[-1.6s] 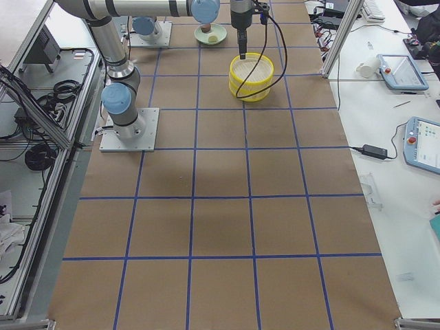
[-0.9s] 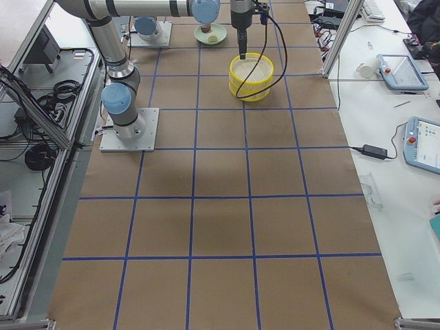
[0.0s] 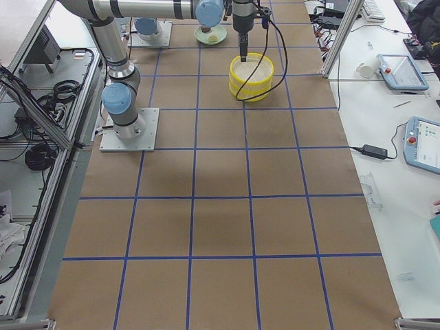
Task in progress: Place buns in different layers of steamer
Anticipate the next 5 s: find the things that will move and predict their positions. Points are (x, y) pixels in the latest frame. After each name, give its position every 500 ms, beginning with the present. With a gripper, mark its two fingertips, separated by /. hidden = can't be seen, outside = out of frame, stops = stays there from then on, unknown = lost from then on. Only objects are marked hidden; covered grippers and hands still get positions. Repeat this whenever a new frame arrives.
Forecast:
white bun: (212, 39) (212, 39) (212, 39) (212, 39) (212, 39) (212, 39) (212, 39) (212, 39) (212, 39) (216, 30) (222, 18)
robot's left gripper: (221, 13)/(224, 21) (219, 20)/(222, 29) (217, 25)/(220, 33) (216, 27)/(219, 35) (213, 29)/(216, 37) (211, 30)/(213, 38) (211, 30)/(213, 38) (212, 32)/(214, 39) (211, 34)/(213, 40) (212, 36)/(213, 39) (221, 25)/(221, 26)
robot's right gripper: (243, 48)/(243, 62) (242, 46)/(243, 60) (242, 46)/(242, 60) (242, 47)/(242, 60) (241, 47)/(242, 61) (243, 49)/(243, 63) (243, 49)/(243, 63) (243, 49)/(243, 63) (243, 49)/(243, 63) (243, 50)/(243, 63) (249, 56)/(250, 70)

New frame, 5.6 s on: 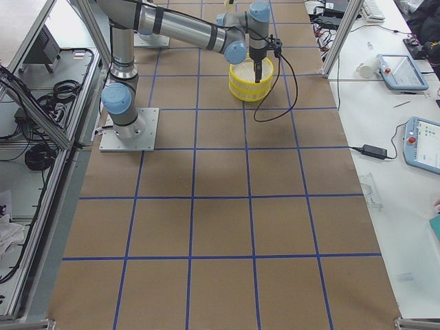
yellow steamer layer: (252, 73) (252, 73) (252, 73) (252, 72) (252, 71) (253, 70) (256, 74) (255, 90) (255, 107) (254, 112) (254, 112)
white bun: (229, 4) (230, 4) (231, 4) (231, 3) (231, 3) (234, 4) (239, 11) (244, 27) (249, 43) hidden hidden
robot's left gripper: (229, 4)/(230, 5) (232, 3)/(232, 4) (231, 4)/(232, 5) (231, 4)/(231, 5) (231, 4)/(231, 5) (232, 3)/(233, 4) (240, 10)/(241, 10) (248, 23)/(248, 24) (250, 43)/(250, 43) (252, 57)/(253, 57) (252, 61)/(252, 62)
robot's right gripper: (256, 69)/(257, 82) (254, 78)/(255, 91) (253, 80)/(254, 92) (254, 83)/(254, 89) (254, 86)/(254, 87) (255, 83)/(255, 85) (259, 92)/(260, 93) (261, 119)/(261, 121) (260, 129)/(260, 131) stops

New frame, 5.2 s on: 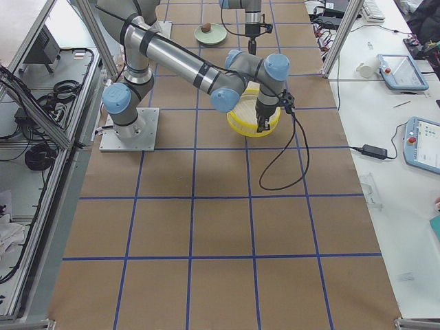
yellow steamer layer: (254, 112) (254, 112) (254, 111) (256, 103) (259, 84) (259, 73) (257, 67) (255, 64) (254, 66) stops
robot's left gripper: (251, 62)/(252, 64) (250, 61)/(252, 64) (251, 56)/(254, 59) (246, 35)/(249, 42) (239, 12)/(242, 20) (229, 5)/(233, 13) (217, 12)/(223, 20) (211, 15)/(218, 24) (209, 18)/(215, 27) (206, 21)/(211, 29) (204, 20)/(209, 29)
robot's right gripper: (259, 130)/(260, 132) (259, 130)/(259, 132) (259, 130)/(260, 132) (260, 127)/(260, 128) (261, 104)/(261, 105) (259, 81)/(258, 82) (256, 79)/(256, 80) (254, 80)/(254, 81) (252, 82)/(252, 83) stops

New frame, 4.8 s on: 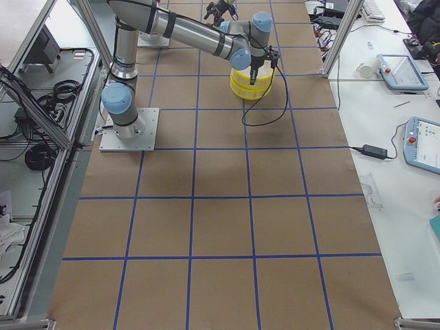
robot's left gripper: (204, 20)/(209, 29) (204, 22)/(209, 30) (206, 23)/(210, 31) (207, 24)/(211, 30) (208, 24)/(211, 30) (211, 26)/(212, 28) (220, 24)/(221, 24) (233, 12)/(234, 13) (247, 11)/(248, 12) (261, 19)/(261, 19) (262, 36)/(263, 36)
robot's right gripper: (252, 83)/(252, 85) (252, 84)/(251, 85) (252, 83)/(251, 86) (254, 78)/(253, 85) (255, 62)/(254, 73) (251, 53)/(252, 67) (247, 51)/(247, 65) stops

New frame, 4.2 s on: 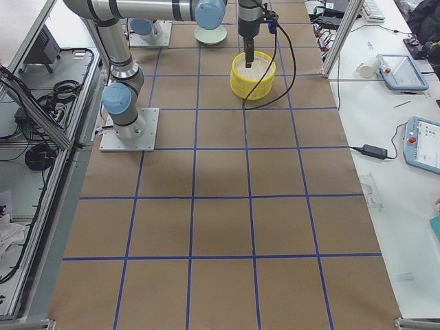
brown bun: hidden hidden hidden (258, 55) (259, 61) (260, 67) (260, 70) stops
robot's left gripper: (252, 12)/(253, 12) (263, 26)/(263, 26) (261, 39)/(262, 39) (261, 49)/(262, 49) (257, 52)/(263, 51) (258, 43)/(267, 42) (256, 20)/(263, 23) outside/(251, 1) outside outside outside

